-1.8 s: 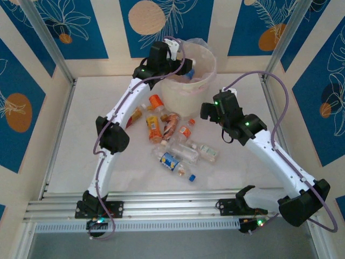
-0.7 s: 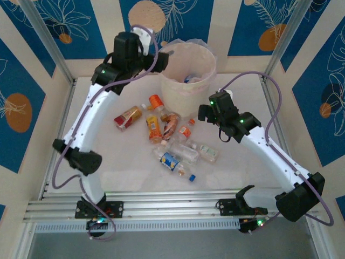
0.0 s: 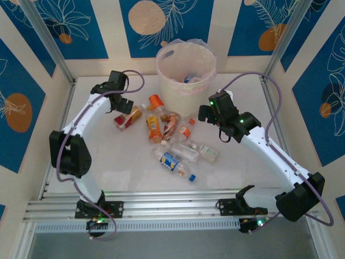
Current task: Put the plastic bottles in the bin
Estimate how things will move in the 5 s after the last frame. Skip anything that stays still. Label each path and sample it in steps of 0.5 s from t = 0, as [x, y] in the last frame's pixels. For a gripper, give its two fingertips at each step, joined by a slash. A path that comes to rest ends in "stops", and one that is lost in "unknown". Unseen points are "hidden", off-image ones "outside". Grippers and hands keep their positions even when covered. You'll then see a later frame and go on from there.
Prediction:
bottle with red and gold label: [129, 117] [129, 117] [130, 115] [134, 104] [139, 93] [166, 93] [175, 94] [178, 86] [180, 64] [179, 50] [177, 64]
robot's left gripper: [107, 102]/[126, 108] [114, 115]/[130, 121] [115, 121]/[130, 127] [119, 123]/[130, 126] [131, 105]/[142, 106] [165, 107]/[172, 110] [173, 109]/[179, 114] [171, 106]/[180, 114] [150, 93]/[165, 103] [133, 95]/[153, 101] [128, 99]/[148, 100]
robot's right gripper: [205, 111]/[227, 113] [205, 111]/[226, 114] [204, 113]/[225, 115] [203, 113]/[224, 115] [187, 108]/[206, 109] [169, 96]/[183, 93] [166, 94]/[181, 91] [169, 89]/[179, 87] [175, 52]/[189, 47] [173, 38]/[186, 35] [174, 56]/[186, 55]

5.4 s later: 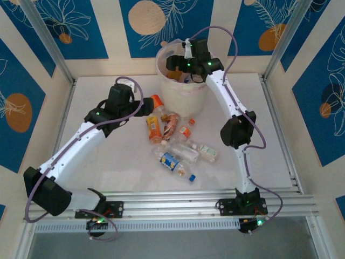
orange juice bottle with yellow cap: [153, 126] [153, 126] [153, 126] [153, 126] [151, 126] [148, 126] [142, 127] [145, 115] [148, 104] [154, 99] [159, 96]
brown coffee bottle: [170, 128] [170, 128] [170, 128] [170, 128] [170, 128] [170, 128] [169, 127] [165, 127] [160, 127] [161, 127] [163, 127]
robot's left gripper: [130, 103]/[150, 102] [129, 111]/[149, 109] [138, 124]/[154, 122] [141, 131]/[157, 129] [143, 130]/[158, 127] [141, 132]/[154, 130] [137, 133]/[148, 132] [131, 124]/[142, 122] [140, 115]/[150, 115] [155, 107]/[163, 110] [161, 104]/[168, 108]
robot's right gripper: [168, 63]/[184, 65] [174, 56]/[192, 56] [182, 56]/[203, 55] [189, 75]/[211, 75] [190, 80]/[212, 80] [189, 80]/[211, 80] [188, 80]/[210, 79] [187, 80]/[209, 80] [180, 79]/[199, 80] [168, 83]/[182, 85] [156, 89]/[168, 90]

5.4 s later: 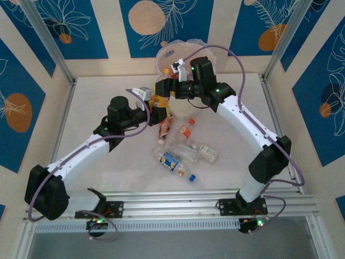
orange juice bottle with yellow cap: [162, 94] [163, 90] [170, 72] [181, 54] [186, 58] [186, 65] [186, 72] [187, 75] stops
robot's left gripper: [162, 103]/[169, 108] [160, 102]/[171, 108] [152, 99]/[165, 106] [144, 102]/[160, 106] [139, 103]/[156, 106] [137, 103]/[155, 105] [135, 103]/[153, 104] [131, 106]/[150, 105] [133, 108]/[149, 105] [138, 106]/[155, 104] [139, 109]/[155, 107]
robot's right gripper: [153, 90]/[164, 90] [154, 90]/[161, 91] [161, 65]/[170, 63] [176, 37]/[187, 35] [184, 47]/[193, 48] [178, 59]/[186, 61] [178, 65]/[190, 69] [180, 63]/[197, 66] [184, 57]/[206, 58] [191, 68]/[214, 68] [190, 69]/[213, 69]

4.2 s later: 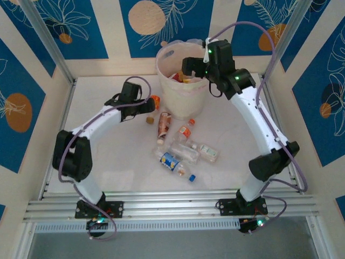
bottle with orange label and gold cap: [153, 108] [152, 108] [150, 108] [146, 109] [143, 111] [140, 110] [142, 103] [154, 99] [161, 97] [164, 96] [164, 94]
robot's left gripper: [136, 108]/[151, 105] [139, 107]/[156, 105] [139, 110]/[155, 108] [138, 112]/[151, 109] [139, 113]/[149, 111] [136, 114]/[145, 111] [139, 105]/[148, 104] [154, 96]/[162, 101] [163, 97]/[170, 104] [163, 94]/[171, 102] [161, 91]/[171, 101]
robot's right gripper: [187, 63]/[208, 64] [192, 68]/[215, 68] [188, 70]/[211, 69] [184, 72]/[207, 70] [184, 73]/[206, 71] [183, 74]/[206, 72] [177, 79]/[198, 77] [169, 84]/[187, 83] [158, 90]/[171, 91] [155, 91]/[167, 92] [157, 91]/[165, 91]

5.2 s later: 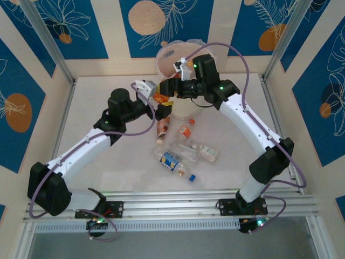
bottle with orange label and gold cap: [163, 93] [170, 75] [191, 47] [192, 61] [190, 68] [185, 77] hidden hidden hidden hidden hidden
robot's left gripper: [159, 89]/[173, 102] [147, 85]/[163, 99] [134, 88]/[154, 95] [130, 92]/[151, 95] [131, 96]/[152, 97] [134, 99]/[154, 101] [136, 104]/[156, 105] [144, 120]/[161, 120] [150, 126]/[167, 127] [153, 125]/[168, 125] [150, 125]/[163, 125]
robot's right gripper: [158, 89]/[166, 90] [168, 67]/[177, 67] [186, 42]/[198, 41] [188, 55]/[199, 55] [186, 65]/[196, 66] [183, 65]/[198, 67] [183, 61]/[200, 63] [189, 53]/[210, 53] [196, 68]/[218, 67] [196, 71]/[219, 70] [194, 72]/[216, 70]

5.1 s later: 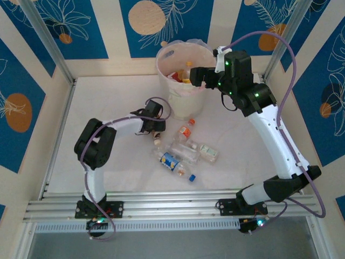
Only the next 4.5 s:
brown coffee bottle: [157, 127] [149, 125] [146, 118] [147, 109] [153, 101] [156, 101] [158, 100] [159, 98] [168, 84] [183, 63]
robot's left gripper: [149, 126]/[161, 125] [143, 124]/[153, 123] [139, 120]/[149, 119] [141, 102]/[151, 103] [151, 95]/[160, 99] [157, 95]/[165, 102] [158, 93]/[167, 101] [157, 91]/[167, 100] [152, 87]/[168, 101] [144, 86]/[161, 99]
robot's right gripper: [194, 72]/[216, 70] [193, 72]/[215, 71] [192, 73]/[215, 71] [186, 76]/[206, 75] [167, 86]/[182, 85] [153, 89]/[165, 89] [149, 92]/[159, 92] [149, 92]/[156, 92] [156, 81]/[164, 81] [176, 53]/[186, 53]

